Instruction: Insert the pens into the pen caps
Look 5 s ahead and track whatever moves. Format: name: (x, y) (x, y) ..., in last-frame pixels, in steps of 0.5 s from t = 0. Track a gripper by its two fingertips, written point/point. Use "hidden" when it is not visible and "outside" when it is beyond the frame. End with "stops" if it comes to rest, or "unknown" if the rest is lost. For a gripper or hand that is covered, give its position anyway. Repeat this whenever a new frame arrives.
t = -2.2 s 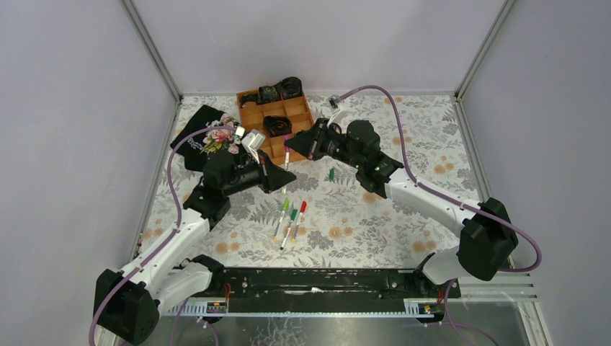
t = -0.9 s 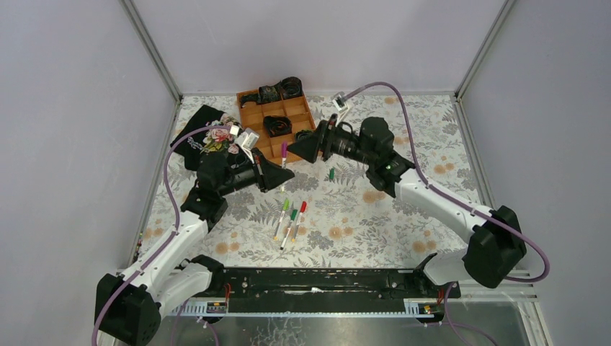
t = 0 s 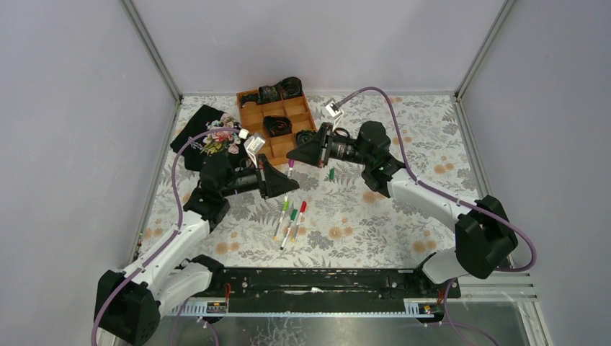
white pen for the purple cap: (288, 183) (288, 189) (284, 193) (282, 195) (280, 198) (279, 202) (274, 219) stops
purple pen cap: (291, 162) (291, 170) (288, 174) (286, 176) (285, 181) (284, 185) hidden hidden (274, 205) stops
robot's left gripper: (298, 180)/(299, 181) (297, 189)/(298, 189) (294, 191)/(294, 191) (292, 194)/(293, 194) (289, 195)/(290, 195) (283, 211)/(284, 211) (273, 221)/(282, 220) (249, 170)/(261, 169) (242, 172)/(251, 173) (245, 176)/(252, 177) (249, 176)/(256, 177)
robot's right gripper: (288, 155)/(288, 155) (287, 165)/(287, 165) (284, 168)/(284, 168) (283, 172)/(283, 172) (285, 172)/(287, 171) (307, 191)/(324, 182) (317, 197)/(335, 190) (320, 195)/(338, 188) (319, 199)/(337, 191) stops

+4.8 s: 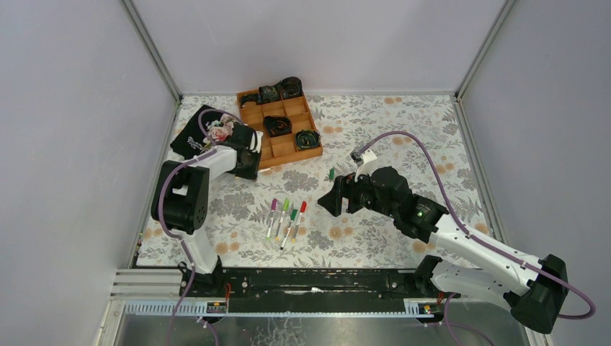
white pen for the green cap: (253, 173) (253, 173) (254, 174) (263, 178) (276, 183) (293, 191) (299, 204) (300, 205) (298, 204) (276, 171) (273, 170)
robot's left gripper: (249, 177)/(254, 178) (243, 166)/(252, 168) (246, 171)/(254, 172) (253, 175)/(258, 176) (274, 190)/(274, 191) (294, 190)/(295, 191) (304, 198)/(304, 198) (305, 197)/(306, 198) (307, 199)/(307, 200) (280, 172)/(281, 173) (278, 173)/(279, 173)
robot's right gripper: (319, 200)/(337, 191) (318, 201)/(335, 192) (316, 202)/(333, 193) (317, 203)/(334, 194) (319, 205)/(336, 197) (314, 193)/(331, 190) (299, 178)/(313, 176) (304, 180)/(304, 180) (302, 181)/(302, 181) (314, 180)/(330, 178) (314, 181)/(330, 179)

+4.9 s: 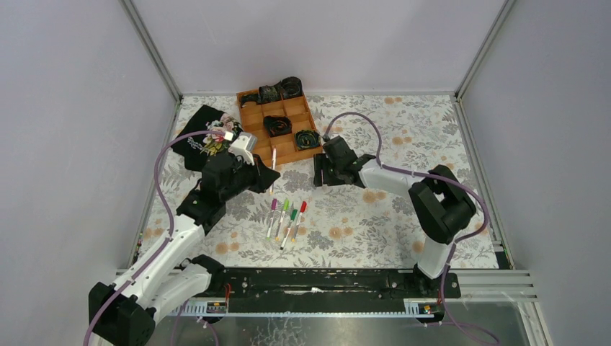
white pen for the green cap: (273, 170) (273, 171) (273, 171) (273, 171) (273, 171) (272, 171) (274, 173) (284, 181) (293, 188) stops
green pen cap: hidden hidden hidden hidden hidden hidden (343, 182) (337, 178) (316, 158) (305, 153) (301, 155)
robot's left gripper: (278, 172)/(279, 173) (278, 173)/(279, 174) (278, 173)/(279, 174) (277, 173)/(278, 173) (277, 173)/(278, 174) (277, 173)/(278, 173) (278, 173)/(279, 174) (290, 184)/(291, 184) (301, 191)/(302, 191) stops
robot's right gripper: (315, 181)/(331, 180) (311, 179)/(326, 177) (319, 176)/(335, 175) (324, 168)/(340, 168) (327, 164)/(337, 164) (331, 161)/(336, 161) (343, 178)/(345, 178) (338, 177)/(340, 177) (315, 150)/(316, 151) (303, 144)/(304, 144) (299, 148)/(300, 148)

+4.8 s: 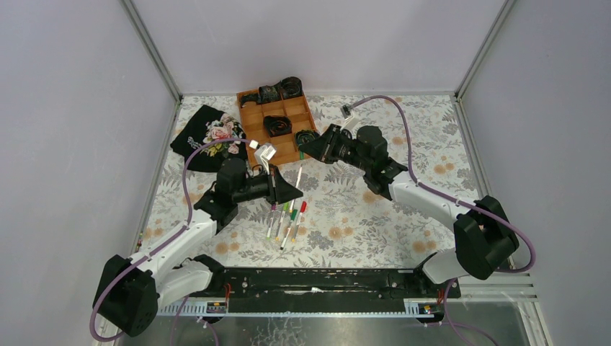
green pen cap: (301, 154) (300, 156) (300, 158) (300, 161) (300, 165) (299, 165) (298, 164) (298, 168) (299, 172) (297, 178) (290, 176)
robot's right gripper: (300, 147)/(301, 147) (299, 149)/(300, 149) (299, 150)/(300, 150) (300, 152)/(301, 152) (299, 160)/(300, 160) (298, 170)/(305, 169) (296, 153)/(307, 148) (296, 160)/(296, 160) (297, 165)/(297, 165) (294, 173)/(294, 173) (289, 178)/(289, 178)

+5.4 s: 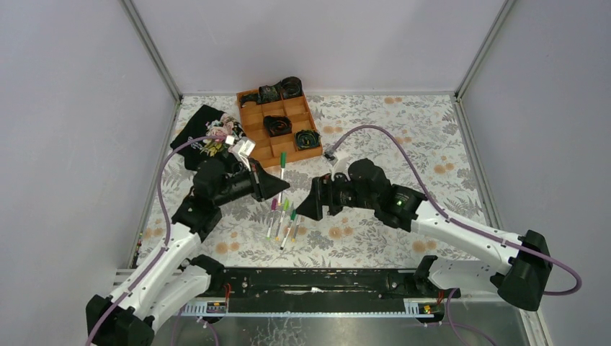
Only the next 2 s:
white pen for the green cap: (281, 180) (283, 219) (284, 224) stops
green pen cap: (283, 160) (287, 202) hidden (290, 209) (290, 209)
robot's left gripper: (289, 183)/(290, 184) (285, 224)/(286, 224) (280, 217)/(295, 219) (260, 159)/(280, 154) (195, 181)/(215, 166)
robot's right gripper: (297, 209)/(312, 200) (329, 203)/(350, 200) (332, 204)/(353, 201) (351, 171)/(373, 174) (412, 175)/(437, 185)

